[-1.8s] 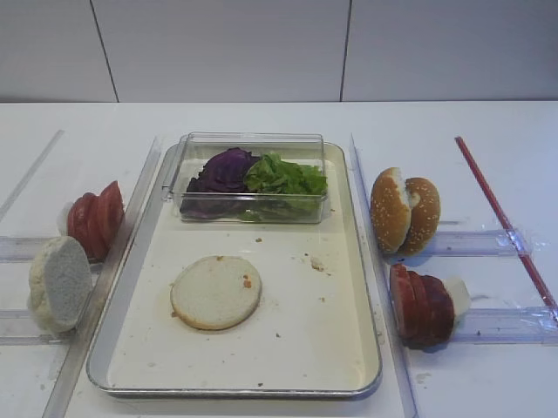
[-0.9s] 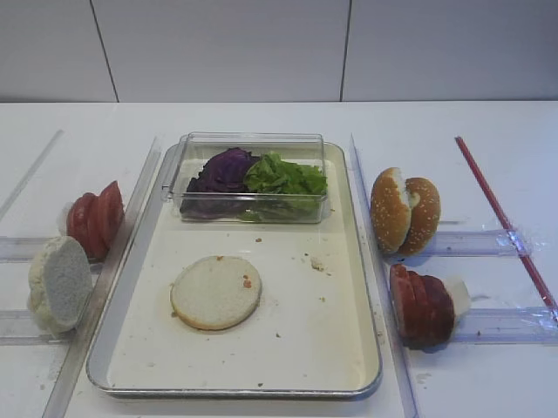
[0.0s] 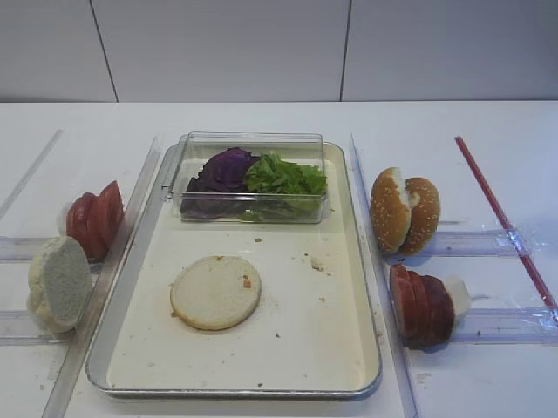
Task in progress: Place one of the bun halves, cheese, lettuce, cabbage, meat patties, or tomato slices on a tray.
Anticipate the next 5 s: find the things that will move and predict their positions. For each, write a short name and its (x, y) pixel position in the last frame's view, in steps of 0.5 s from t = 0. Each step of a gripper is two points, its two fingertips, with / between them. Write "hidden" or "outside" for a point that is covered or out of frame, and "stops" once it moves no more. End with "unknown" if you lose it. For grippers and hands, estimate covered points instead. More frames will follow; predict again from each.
green lettuce leaf: (285, 180) (285, 180) (285, 180) (285, 180) (287, 182) (288, 184) (291, 185) (289, 163) (252, 159) (207, 161) (211, 219)
black robot gripper: outside (375, 79)/(444, 83) (278, 135)/(333, 134) (258, 163)/(314, 160) (261, 182)/(315, 176) (271, 185)/(304, 180) (281, 184)/(293, 182) (283, 151)/(289, 150) (244, 144)/(250, 142) (195, 145)/(202, 144) (191, 201)/(198, 200)

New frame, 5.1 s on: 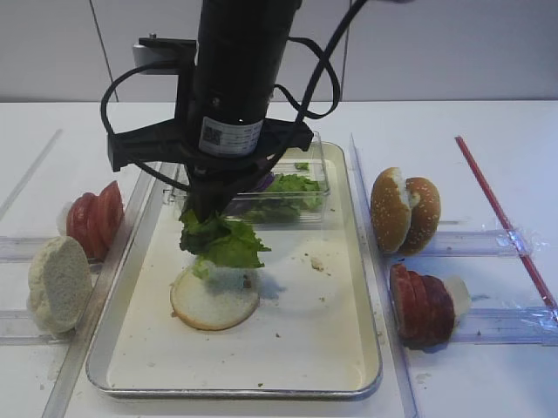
green lettuce leaf: (221, 243) (209, 293) (208, 307) (219, 296) stops
black robot gripper: (199, 225)/(206, 224) (195, 271)/(202, 270) (202, 278)/(209, 277) (170, 262)/(258, 233) (216, 204)/(305, 185) (248, 163)/(338, 150) outside outside outside outside outside

